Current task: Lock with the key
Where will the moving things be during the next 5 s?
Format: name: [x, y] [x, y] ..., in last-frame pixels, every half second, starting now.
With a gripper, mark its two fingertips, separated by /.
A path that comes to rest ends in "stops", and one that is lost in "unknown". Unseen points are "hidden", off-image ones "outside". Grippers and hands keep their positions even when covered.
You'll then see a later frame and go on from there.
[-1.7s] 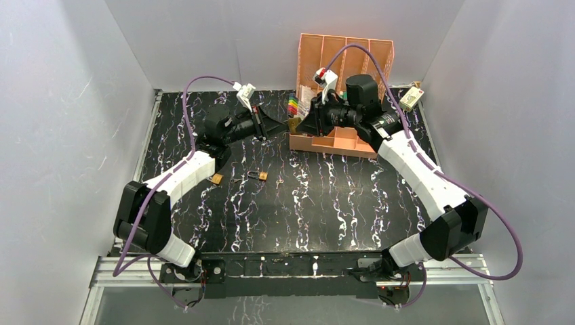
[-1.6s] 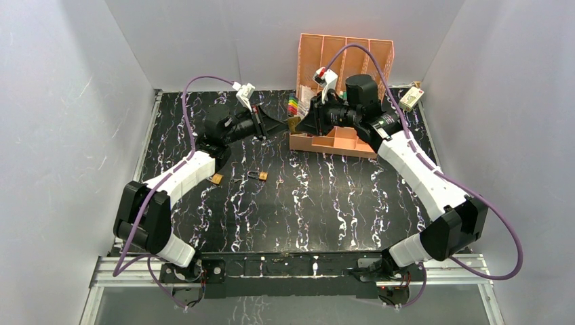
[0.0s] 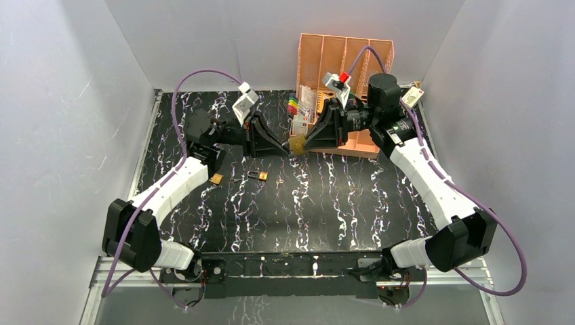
large brass padlock: [295, 145] [295, 143] [294, 140] [294, 138] [293, 136] [293, 137] [292, 135] [291, 133] stops
robot's left gripper: [290, 153]/[290, 154] [290, 152]/[290, 152] [289, 138]/[289, 138] [289, 136]/[289, 136] [288, 136]/[288, 136] [287, 137]/[287, 137] [287, 134]/[287, 134] stops
robot's right gripper: [301, 146]/[300, 143] [301, 147]/[300, 144] [299, 145]/[298, 142] [299, 141]/[299, 138] [300, 138]/[299, 135] [299, 140]/[299, 138] [299, 135]/[299, 133] stops

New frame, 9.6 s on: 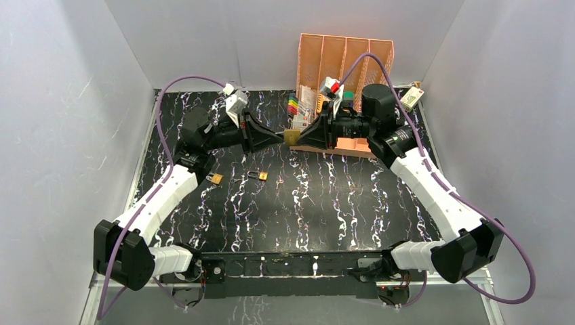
large brass padlock: [288, 137] [261, 122] [257, 123] [260, 131] [260, 134] [260, 134] [260, 132] [259, 129] [260, 131] [261, 135] [262, 136]
small silver key: hidden [270, 117] [271, 123] [273, 131] [274, 134] [275, 134] [274, 131] [273, 129] hidden hidden hidden
robot's left gripper: [280, 136]/[281, 136] [249, 120]/[250, 120] [251, 125]/[251, 126] [253, 132]/[253, 132] [253, 134]/[253, 134] [254, 134]/[254, 134] [256, 133]/[256, 133] [254, 130]/[254, 130] [254, 129]/[254, 129] [257, 133]/[257, 134] [256, 134]/[256, 134]
robot's right gripper: [299, 138]/[300, 135] [317, 126]/[317, 126] [316, 130]/[319, 126] [313, 140]/[321, 117] [309, 142]/[311, 120] [304, 135]/[304, 120] [277, 148]/[276, 133] [269, 146]/[269, 130] [266, 145]/[267, 125] [262, 136]/[268, 115] [263, 145]/[261, 128]

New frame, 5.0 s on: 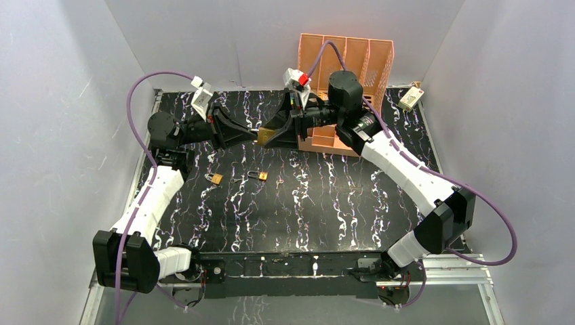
robot's left gripper: [256, 134]/[256, 134] [256, 136]/[256, 136] [256, 131]/[256, 142] [256, 128]/[257, 136] [257, 130]/[258, 136] [258, 134]/[258, 134] [258, 133]/[258, 133] [259, 128]/[259, 128] [259, 127]/[259, 127] [258, 127]/[258, 127] [258, 122]/[259, 129]
robot's right gripper: [263, 145]/[261, 129] [263, 137]/[263, 136] [271, 134]/[271, 132] [274, 134]/[273, 132] [273, 133]/[273, 131] [273, 132]/[273, 130] [278, 137]/[278, 122] [281, 139]/[282, 123] [281, 139]/[279, 122] [275, 136]/[275, 134] [276, 137]/[276, 137]

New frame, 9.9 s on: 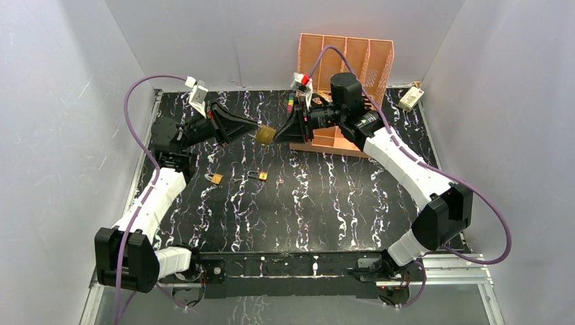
large brass padlock: [263, 134] [262, 133] [262, 134] [273, 150] [286, 164] [298, 178] [304, 177] [306, 175] [310, 176] stops
small silver key: [277, 139] [282, 140] [295, 148] [309, 155] [317, 165] [325, 175] [327, 184] [328, 186] [329, 184] stops
robot's left gripper: [257, 123]/[257, 124] [258, 125]/[258, 125] [256, 122]/[256, 122] [277, 147]/[277, 147] [290, 158]/[290, 158] [298, 172]/[298, 172] [301, 169]/[301, 169] [302, 169]/[302, 169] [306, 170]/[306, 170] stops
robot's right gripper: [274, 139]/[274, 136] [277, 140]/[277, 140] [298, 146]/[298, 146] [314, 156]/[314, 156] [328, 169]/[328, 169] [326, 174]/[326, 174] [328, 184]/[328, 184] [329, 184]/[329, 184] [330, 181]/[333, 181] [326, 180]/[340, 180] [335, 179]/[342, 179]

